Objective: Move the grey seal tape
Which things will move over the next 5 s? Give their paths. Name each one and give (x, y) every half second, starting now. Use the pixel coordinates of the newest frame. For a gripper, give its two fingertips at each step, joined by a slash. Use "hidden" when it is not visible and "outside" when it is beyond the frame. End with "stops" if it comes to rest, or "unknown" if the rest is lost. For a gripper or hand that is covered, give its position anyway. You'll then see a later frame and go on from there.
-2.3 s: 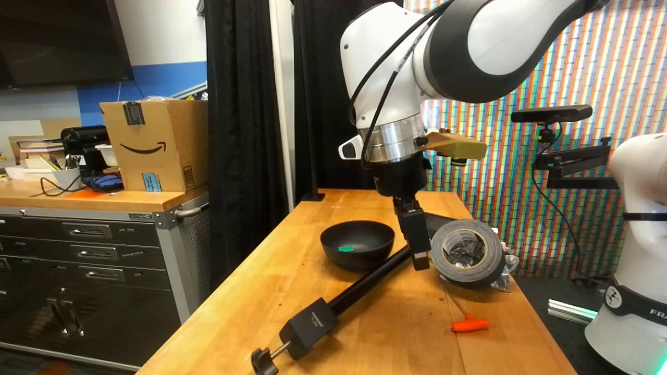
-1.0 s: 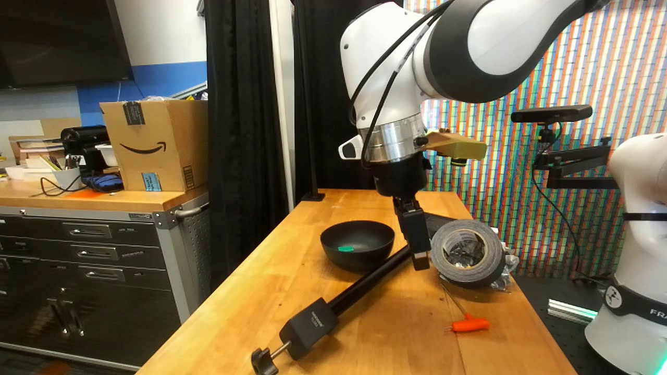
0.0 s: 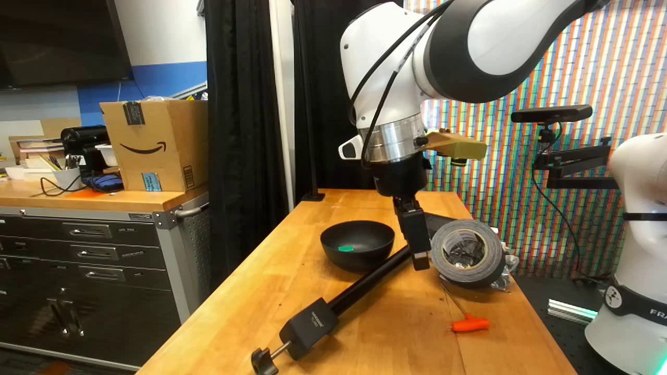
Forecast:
gripper: (410, 238)/(421, 266) (410, 238)/(421, 266) (410, 238)/(421, 266) (410, 238)/(421, 266) (410, 238)/(421, 266) (409, 239)/(421, 268) (372, 243)/(384, 279) (337, 270)/(349, 319) (321, 294)/(326, 361) (341, 322)/outside (379, 333)/outside

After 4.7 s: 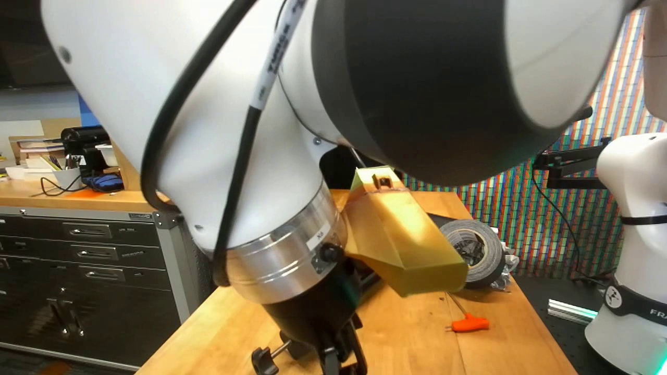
grey tape roll: hidden hidden hidden hidden hidden hidden hidden (360, 366) (361, 315) (389, 260) (403, 215)
gripper: (353, 328)/outside (389, 335)/outside (399, 340)/outside (397, 350)/outside (381, 374)/outside outside outside outside (360, 277)/(360, 283) (400, 230)/(400, 234) (410, 195)/(409, 197)

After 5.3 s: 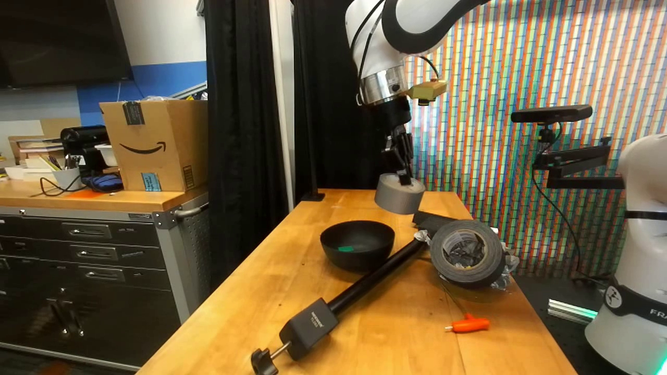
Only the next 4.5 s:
grey tape roll: (399, 195) (399, 192) (389, 199) (380, 207) hidden hidden (388, 221) stops
black bowl: (356, 245) (356, 245) (356, 245) (362, 242) (367, 230) (363, 233) (355, 244) stops
gripper: (408, 181)/(407, 184) (409, 182)/(408, 184) (399, 190)/(397, 191) (386, 198)/(385, 199) (387, 208)/(386, 209) (389, 211)/(388, 213) (398, 212)/(397, 213) (396, 213)/(394, 216) (398, 219)/(394, 225) (398, 219)/(394, 225)

